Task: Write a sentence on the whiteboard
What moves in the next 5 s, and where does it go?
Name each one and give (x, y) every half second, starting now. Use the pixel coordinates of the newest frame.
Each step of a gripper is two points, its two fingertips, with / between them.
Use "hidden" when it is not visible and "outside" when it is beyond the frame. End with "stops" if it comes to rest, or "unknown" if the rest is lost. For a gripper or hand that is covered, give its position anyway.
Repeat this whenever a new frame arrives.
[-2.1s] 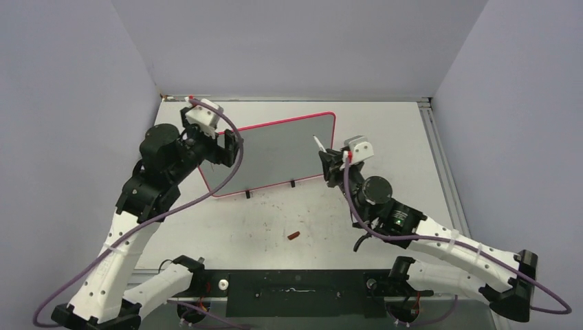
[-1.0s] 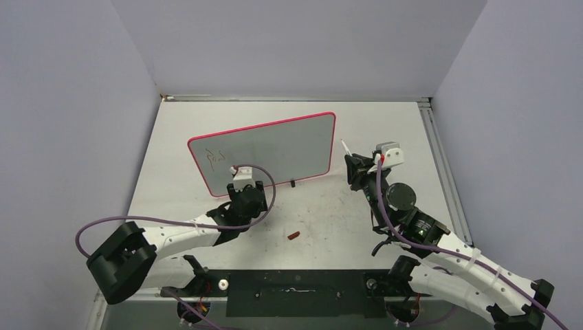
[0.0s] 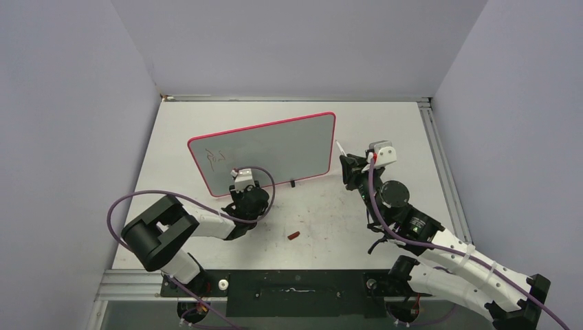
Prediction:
red-framed whiteboard: (266, 155) (268, 154) (285, 158) (299, 161) (302, 161) (302, 161) (302, 161) (303, 163) (299, 158) stops
white marker pen: (344, 154) (344, 154) (344, 154) (347, 156) (345, 159) (336, 166) (316, 175) (289, 184) (279, 181) (274, 178) (270, 173)
robot's left gripper: (245, 194)/(255, 192) (249, 191)/(252, 191) (262, 194)/(266, 194) (276, 201)/(290, 201) (279, 207)/(297, 213) (239, 144)/(260, 160) (230, 145)/(246, 158) (242, 152)/(247, 159) (242, 155)/(243, 157) stops
robot's right gripper: (342, 155)/(347, 154) (341, 155)/(346, 154) (342, 155)/(346, 154) (345, 159)/(350, 157) (343, 161)/(348, 159) (336, 169)/(340, 166) (315, 178)/(318, 175) (283, 188)/(286, 185) (279, 183)/(282, 179) (273, 179)/(277, 176) (269, 175)/(272, 171)

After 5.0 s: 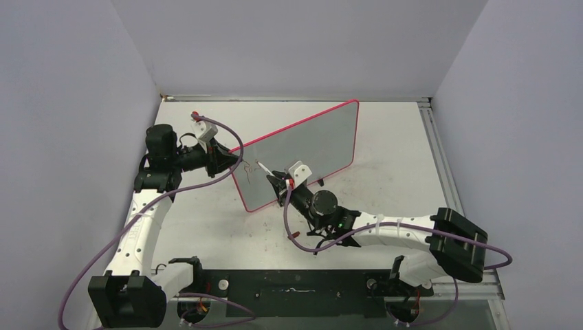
white marker pen: (270, 172) (266, 173) (267, 178) (267, 183) (268, 186) (269, 182) (270, 178) (273, 175) (275, 172) (275, 174) (274, 177)
robot's right gripper: (268, 174)/(272, 171) (266, 174)/(269, 171) (266, 176)/(269, 173) (270, 181)/(274, 178) (267, 188)/(270, 185) (272, 179)/(276, 176) (269, 177)/(273, 174) (271, 174)/(275, 171) (274, 172)/(278, 169) (272, 172)/(276, 169) (269, 173)/(273, 170)

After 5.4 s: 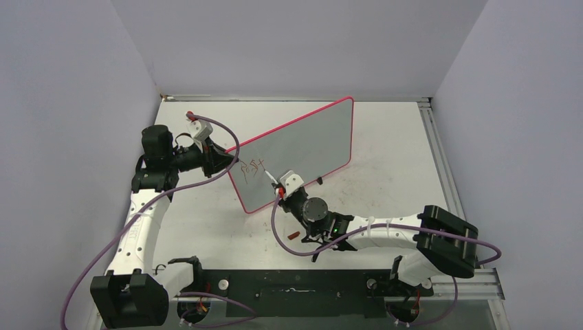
white marker pen: (274, 181) (277, 181) (283, 171) (284, 173) (283, 173) (281, 170) (280, 170) (279, 170) (278, 170) (278, 172) (277, 175)
robot's right gripper: (274, 182)/(278, 179) (277, 181)/(280, 178) (282, 172)/(286, 169) (283, 175)/(286, 171) (281, 175)/(284, 172) stops

